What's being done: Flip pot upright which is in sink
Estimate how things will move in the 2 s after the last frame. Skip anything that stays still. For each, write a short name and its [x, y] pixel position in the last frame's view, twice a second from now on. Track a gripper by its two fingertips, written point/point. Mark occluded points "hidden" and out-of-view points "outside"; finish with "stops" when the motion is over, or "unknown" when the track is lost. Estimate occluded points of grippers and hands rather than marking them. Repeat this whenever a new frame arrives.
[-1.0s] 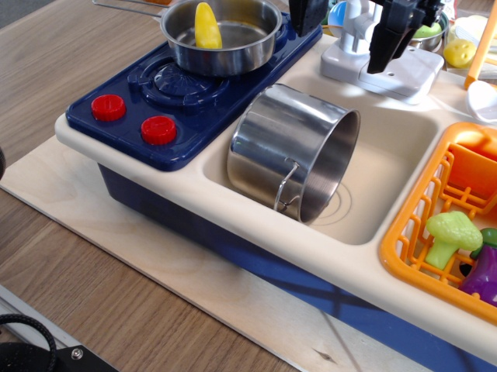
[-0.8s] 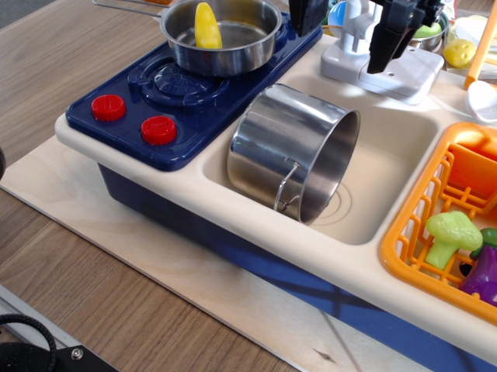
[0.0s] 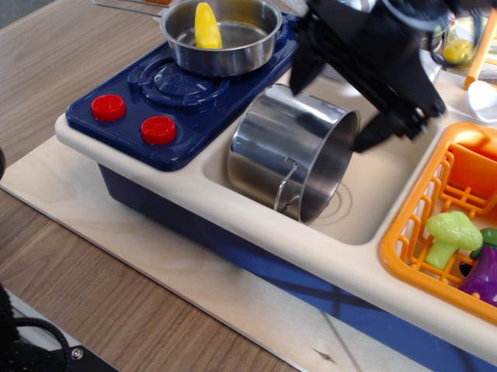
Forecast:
stainless steel pot: [294, 153] [295, 152] [304, 143] [332, 156] [337, 172]
black robot gripper: [294, 94]/[355, 150] [283, 101]/[331, 163] [270, 92]/[311, 140] [259, 122]/[285, 134] [270, 122]/[296, 142]

